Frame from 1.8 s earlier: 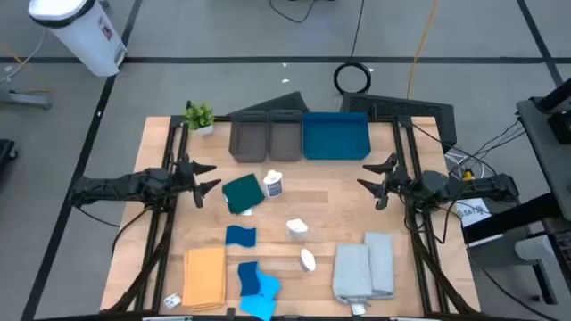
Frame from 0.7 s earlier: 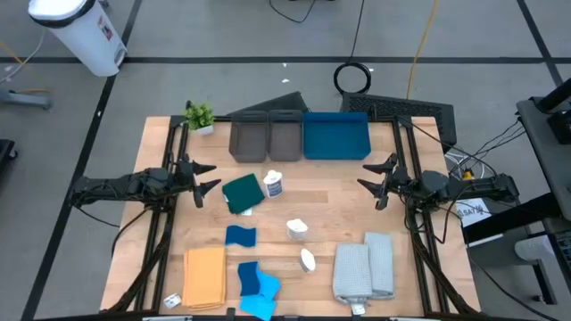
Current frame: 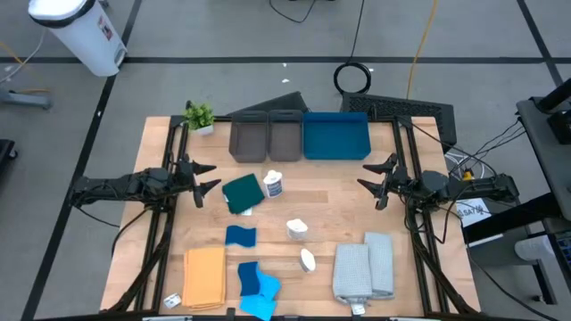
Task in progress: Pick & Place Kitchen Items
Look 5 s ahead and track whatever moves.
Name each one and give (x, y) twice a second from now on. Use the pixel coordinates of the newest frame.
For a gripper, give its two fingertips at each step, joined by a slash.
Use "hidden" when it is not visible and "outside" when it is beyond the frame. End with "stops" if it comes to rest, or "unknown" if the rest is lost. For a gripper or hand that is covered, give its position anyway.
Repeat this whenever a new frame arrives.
dark green cloth: (243, 193) (243, 193) (243, 193) (243, 193) (243, 193) (243, 193) (243, 193) (243, 193) (242, 194) (242, 197) (244, 174)
robot's left gripper: (217, 167)/(222, 180) (217, 167)/(222, 180) (217, 167)/(222, 180) (217, 167)/(222, 180) (217, 163)/(221, 176) (216, 160)/(220, 172) (215, 161)/(220, 169) (221, 177)/(230, 182) (227, 184)/(235, 189) (231, 192)/(232, 192) (229, 173)/(229, 173)

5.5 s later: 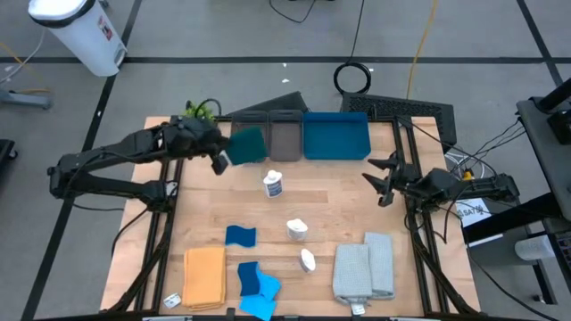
dark green cloth: (246, 146) (280, 145) (295, 152) (296, 155) (301, 150) (324, 142) (340, 137) (339, 137) (338, 137) (340, 136) (344, 136)
robot's left gripper: (234, 139)/(234, 139) (269, 133)/(269, 134) (288, 141)/(288, 141) (287, 142)/(287, 143) (284, 130)/(285, 134) (257, 100)/(261, 106) (250, 103)/(255, 108) stops
robot's right gripper: (359, 176)/(363, 165) (359, 151)/(365, 140) (313, 133)/(315, 120) (296, 150)/(296, 140) (300, 144)/(300, 144) (326, 119)/(326, 119) (322, 122)/(322, 122) (326, 131)/(326, 131) (328, 131)/(335, 128) (329, 131)/(341, 123) (342, 122)/(355, 113)

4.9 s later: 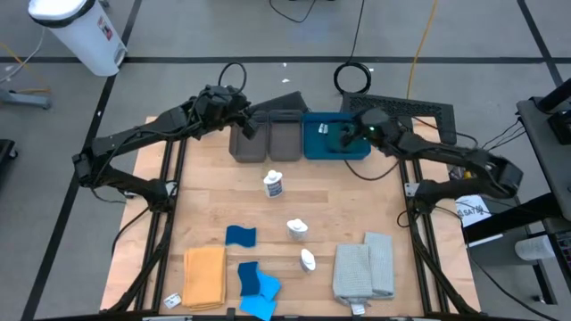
orange cloth: (204, 277) (204, 277) (204, 277) (204, 277) (205, 277) (206, 276) (210, 267) (222, 225) (232, 198) (239, 192) (247, 185)
dark blue wavy sponge: (241, 236) (241, 236) (241, 236) (241, 236) (241, 236) (241, 236) (241, 236) (244, 231) (247, 215) stops
robot's left gripper: (250, 103)/(256, 108) (252, 118)/(256, 124) (217, 194)/(220, 201) (194, 235)/(199, 251) (192, 244)/(196, 258) (197, 251)/(197, 258) (201, 246)/(201, 247) (201, 208)/(201, 208) (213, 180)/(213, 181) (229, 165)/(229, 166) (233, 163)/(233, 164)
robot's right gripper: (340, 121)/(353, 112) (343, 135)/(355, 123) (338, 148)/(347, 135) (330, 163)/(335, 149) (329, 169)/(332, 153) (329, 169)/(332, 153) (329, 169)/(332, 154) (329, 169)/(332, 154) (324, 164)/(327, 149) (282, 160)/(283, 142) (255, 177)/(254, 160)

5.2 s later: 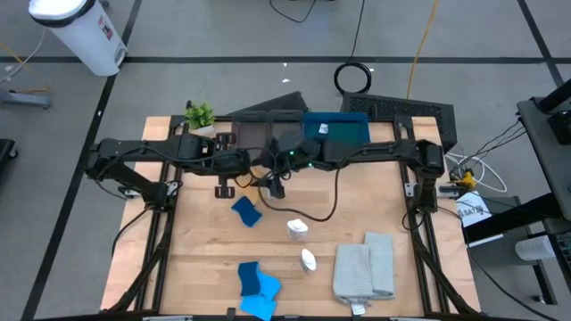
orange cloth: (250, 183) (253, 181) (259, 172) (275, 156) (300, 138) (344, 117) (323, 119) (325, 129) (331, 132) (334, 134) (338, 135)
robot's left gripper: (239, 165)/(239, 166) (243, 165)/(243, 167) (244, 158)/(244, 160) (250, 133)/(251, 135) (236, 113)/(238, 114) (225, 117)/(226, 118) stops
robot's right gripper: (252, 181)/(252, 164) (252, 178)/(251, 170) (262, 160)/(262, 160) (289, 144)/(289, 144) (308, 131)/(308, 131) (361, 103)/(361, 103) (331, 111)/(331, 111) (334, 127)/(334, 127) (349, 134)/(349, 134) (344, 137)/(352, 132) (341, 149)/(350, 136)

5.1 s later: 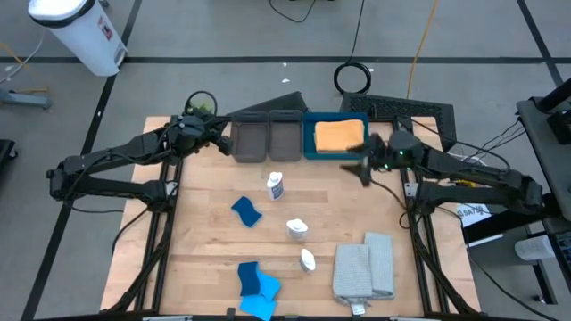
gray waffle towel: (352, 273) (352, 273) (352, 273) (349, 269) (346, 264) (341, 231) (336, 180) (330, 128) (324, 123) (327, 129) (333, 133)
robot's right gripper: (341, 164)/(346, 150) (353, 231)/(352, 218) (354, 248)/(353, 236) (355, 255)/(353, 247) (350, 247)/(350, 247) (344, 222)/(344, 222) (346, 167)/(346, 167) (339, 119)/(339, 119) (323, 115)/(323, 115) (350, 122)/(350, 122) (355, 131)/(356, 131)

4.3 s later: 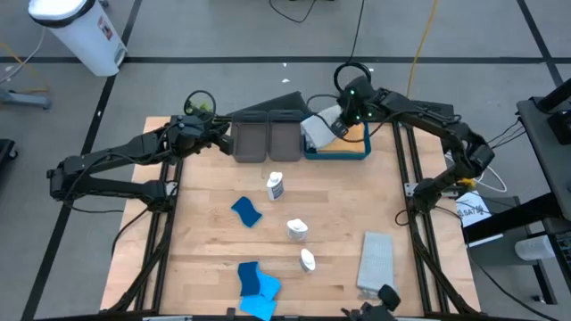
gray waffle towel: (323, 127) (333, 133) (335, 134) stops
gray waffle towel: (377, 266) (377, 266) (377, 266) (377, 266) (377, 266) (377, 266) (372, 260) (351, 231) (330, 202) (317, 169) (335, 128)
robot's right gripper: (340, 119)/(340, 119) (356, 129)/(356, 129) (351, 132)/(357, 128) (347, 150)/(354, 138) (367, 213)/(369, 201) (371, 234)/(375, 223) (374, 246)/(373, 236) (372, 245)/(372, 244) (340, 222)/(340, 222) (327, 154)/(327, 154) (351, 115)/(351, 115)

